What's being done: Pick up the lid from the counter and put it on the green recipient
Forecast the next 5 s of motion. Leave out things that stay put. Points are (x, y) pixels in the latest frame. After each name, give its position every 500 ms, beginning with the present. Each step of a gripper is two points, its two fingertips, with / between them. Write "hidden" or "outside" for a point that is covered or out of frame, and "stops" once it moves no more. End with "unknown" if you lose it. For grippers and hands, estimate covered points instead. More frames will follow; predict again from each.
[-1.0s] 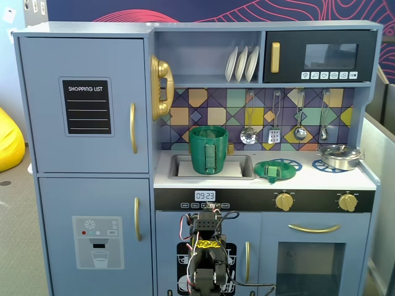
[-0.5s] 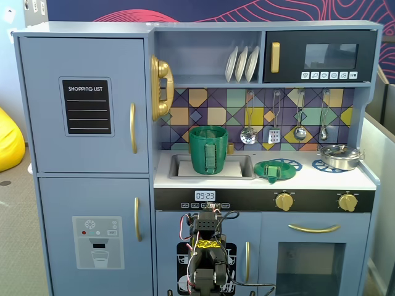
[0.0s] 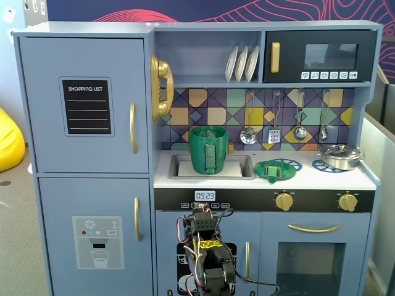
green plastic lid: (275, 170) (275, 170) (275, 170) (275, 170) (275, 170) (276, 170) (261, 137) (228, 124) (210, 123) (208, 126) (208, 130)
black robot gripper: (198, 216)/(202, 216) (222, 216)/(226, 216) (265, 186)/(276, 188) (271, 171)/(292, 176) (268, 168)/(286, 173) (270, 168)/(280, 170) (256, 136)/(265, 138) (226, 123)/(235, 125) (210, 122)/(220, 122) (209, 125)/(219, 125) (210, 129)/(221, 129)

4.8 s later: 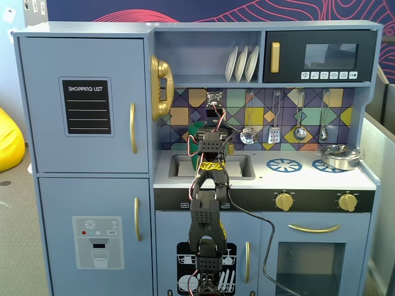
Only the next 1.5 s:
black robot gripper: (210, 128)/(220, 128) (210, 129)/(222, 129) (208, 149)/(228, 150) (206, 164)/(233, 168)

